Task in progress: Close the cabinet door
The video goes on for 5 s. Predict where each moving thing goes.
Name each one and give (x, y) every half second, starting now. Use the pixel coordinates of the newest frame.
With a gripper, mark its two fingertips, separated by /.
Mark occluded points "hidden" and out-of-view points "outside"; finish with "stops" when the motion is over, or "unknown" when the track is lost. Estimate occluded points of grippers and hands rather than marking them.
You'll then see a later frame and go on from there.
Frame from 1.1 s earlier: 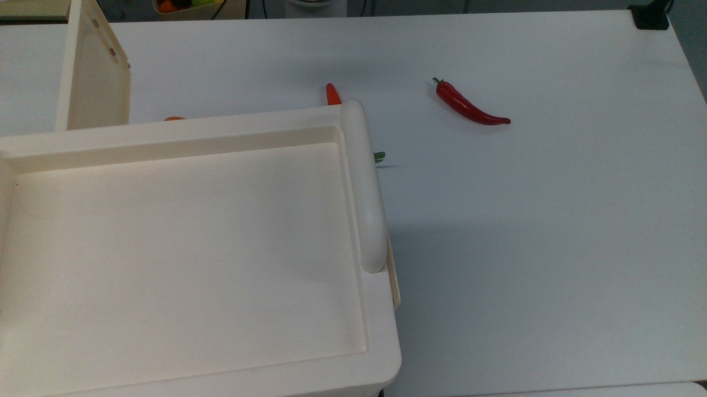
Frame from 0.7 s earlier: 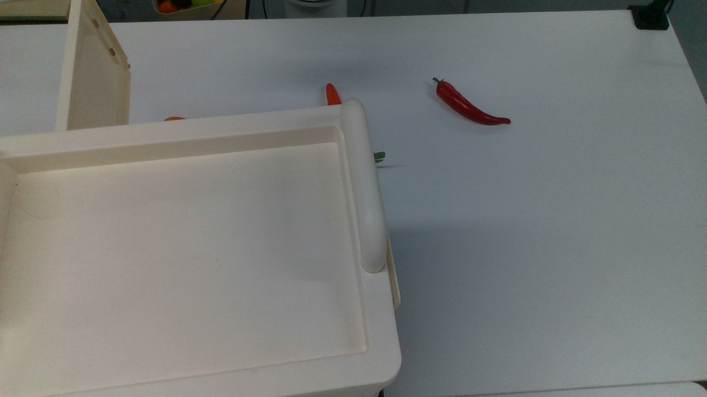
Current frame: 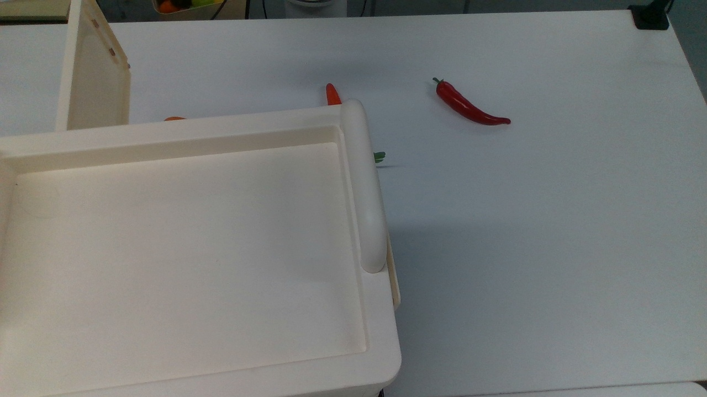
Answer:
cream cabinet door: (96, 95) (96, 95) (96, 95) (96, 95) (96, 95) (96, 95) (131, 100) (167, 116) (194, 141) (202, 154) hidden
black robot gripper: outside outside outside outside (64, 10)/(77, 7) (59, 44)/(74, 41) (114, 60)/(129, 53) (178, 70)/(195, 63) (236, 96)/(256, 93) (260, 125)/(280, 123) (268, 138)/(288, 136)

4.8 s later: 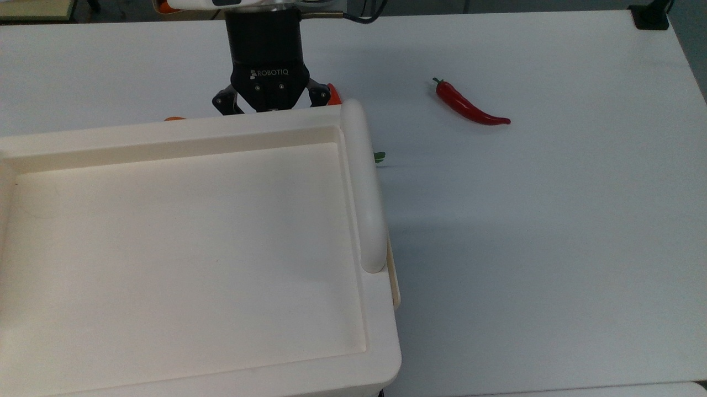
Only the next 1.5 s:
black robot gripper: (266, 137)/(286, 135) (270, 140)/(290, 137) (275, 109)/(291, 108) outside

